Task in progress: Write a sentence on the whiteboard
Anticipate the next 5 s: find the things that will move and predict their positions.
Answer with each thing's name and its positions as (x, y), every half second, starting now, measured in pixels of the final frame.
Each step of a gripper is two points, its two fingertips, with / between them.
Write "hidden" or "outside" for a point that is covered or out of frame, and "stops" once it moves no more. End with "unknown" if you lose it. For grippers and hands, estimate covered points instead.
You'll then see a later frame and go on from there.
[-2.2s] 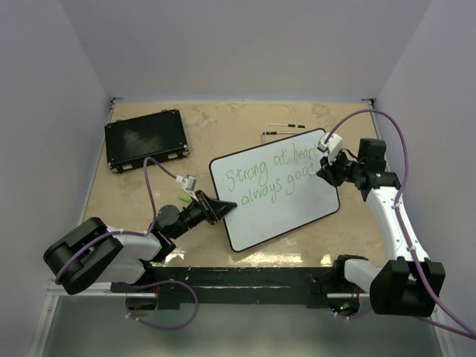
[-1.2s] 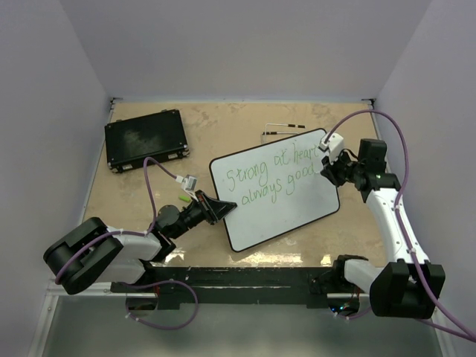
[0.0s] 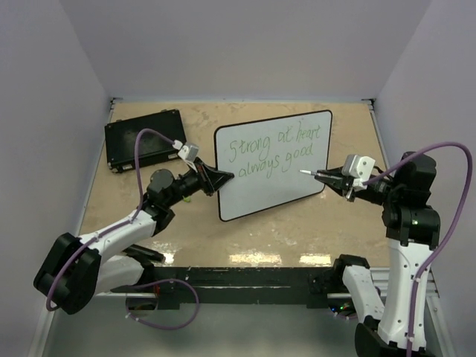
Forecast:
whiteboard: (273, 164) (273, 137) (276, 106) (283, 114) (277, 119) (273, 122) (270, 125) stops
robot's left gripper: (232, 173)/(233, 173) (232, 140)/(233, 141) (233, 108)/(234, 108) (240, 112)/(241, 113) (235, 117)/(235, 117) (230, 126)/(230, 126) (227, 133)/(229, 135) (227, 133)/(228, 134) (232, 134)/(233, 135) (230, 135)/(233, 139) (227, 132)/(233, 140)

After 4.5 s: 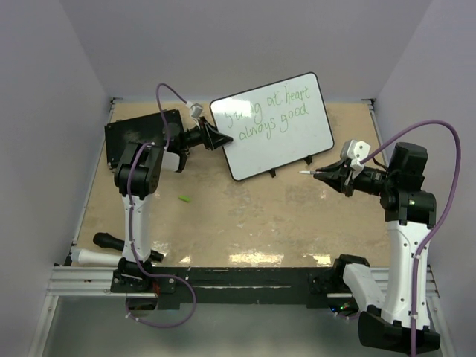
white marker pen: (316, 173) (316, 172) (316, 172) (315, 174) (316, 174) (315, 174) (315, 174) (312, 177) (300, 188) (286, 199) (282, 199)
green marker cap: (184, 199) (184, 199) (184, 199) (184, 199) (184, 199) hidden hidden (236, 196) (245, 203) (258, 211) (260, 209)
robot's left gripper: (230, 135)/(233, 139) (226, 131)/(233, 140) (199, 135)/(211, 142) (180, 181)/(198, 169) (179, 207)/(190, 197) (182, 203)/(191, 194) (181, 204)/(187, 198) (197, 196)/(197, 196) (249, 213)/(249, 214) (255, 214)/(255, 215) (258, 209)/(258, 210)
robot's right gripper: (316, 173)/(317, 170) (316, 173)/(317, 170) (315, 172)/(316, 169) (313, 174)/(314, 171) (313, 174)/(315, 171) (313, 174)/(315, 171) (313, 174)/(315, 171) (313, 176)/(314, 173) (295, 194)/(295, 190) (283, 202)/(282, 199) (280, 200)/(280, 197)

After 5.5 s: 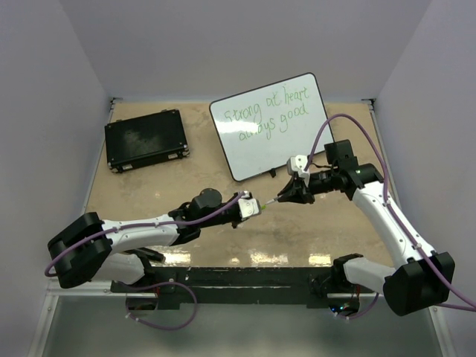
white marker pen: (280, 198) (279, 198) (279, 198) (279, 198) (280, 196) (280, 192) (278, 195) (276, 198) (278, 202) (282, 206) (287, 211)
green marker cap: (263, 207) (263, 207) (264, 206) (265, 205) (267, 203) (269, 199) (269, 203) (269, 208) (271, 213) (275, 218) (279, 222)
robot's left gripper: (260, 208)/(260, 209) (260, 208)/(260, 209) (260, 207)/(260, 207) (264, 206)/(264, 206) (265, 205)/(265, 206) (269, 200)/(269, 200) (268, 198)/(268, 199) (274, 200)/(275, 202) (254, 170)/(264, 191) (227, 176)/(241, 195) (201, 162)/(220, 172)
robot's right gripper: (278, 199)/(278, 196) (278, 198)/(277, 196) (277, 200)/(277, 197) (275, 201)/(275, 198) (273, 200)/(272, 198) (273, 195)/(273, 193) (271, 193)/(271, 191) (275, 195)/(274, 192) (270, 203)/(269, 201) (270, 202)/(271, 197) (296, 175)/(308, 158)

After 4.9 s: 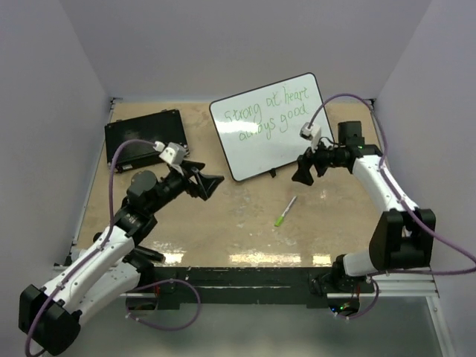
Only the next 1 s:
robot's left gripper: (204, 164)/(222, 176) (166, 134)/(189, 139) (162, 140)/(187, 145)
robot's right gripper: (293, 178)/(304, 161) (344, 136)/(376, 123) (365, 121)/(402, 121)

